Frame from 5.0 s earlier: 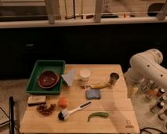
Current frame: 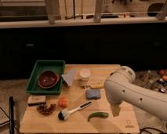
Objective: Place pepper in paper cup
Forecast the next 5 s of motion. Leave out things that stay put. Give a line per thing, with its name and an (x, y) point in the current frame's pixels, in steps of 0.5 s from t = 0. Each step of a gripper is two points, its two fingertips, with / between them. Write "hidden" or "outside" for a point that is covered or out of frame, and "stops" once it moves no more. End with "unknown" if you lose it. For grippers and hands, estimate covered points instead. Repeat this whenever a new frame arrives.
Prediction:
robot's right gripper: (115, 115)/(107, 94) (112, 115)/(105, 93) (110, 115)/(104, 94) (109, 114)/(103, 93) (108, 112)/(103, 91) (109, 112)/(104, 91) (109, 110)/(105, 90) (111, 107)/(108, 88) (114, 108)/(112, 88) (111, 112)/(108, 93) (110, 114)/(107, 95)

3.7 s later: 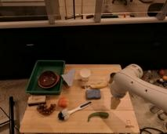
green chili pepper: (98, 115) (98, 115) (98, 115) (98, 115) (98, 115) (98, 115) (98, 115) (98, 115) (99, 112) (99, 110) (100, 107)
robot's right gripper: (113, 108)/(111, 89) (112, 110)/(110, 91) (110, 113)/(107, 94) (109, 116)/(107, 96) (107, 119)/(104, 99) (105, 121)/(103, 102) (103, 123)/(100, 104) (102, 124)/(99, 105) (101, 119)/(100, 110) (102, 115)/(101, 113) (102, 113)/(102, 112)

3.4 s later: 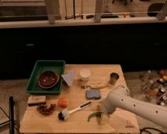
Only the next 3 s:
green chili pepper: (98, 115) (99, 113) (99, 110) (100, 107) (100, 105) (101, 102) (101, 100)
robot's right gripper: (102, 124)/(99, 105) (101, 120)/(100, 109) (101, 115)/(101, 114) (102, 114)/(102, 112) (103, 111)/(103, 110) (105, 103)/(105, 102) (103, 97)/(103, 96)

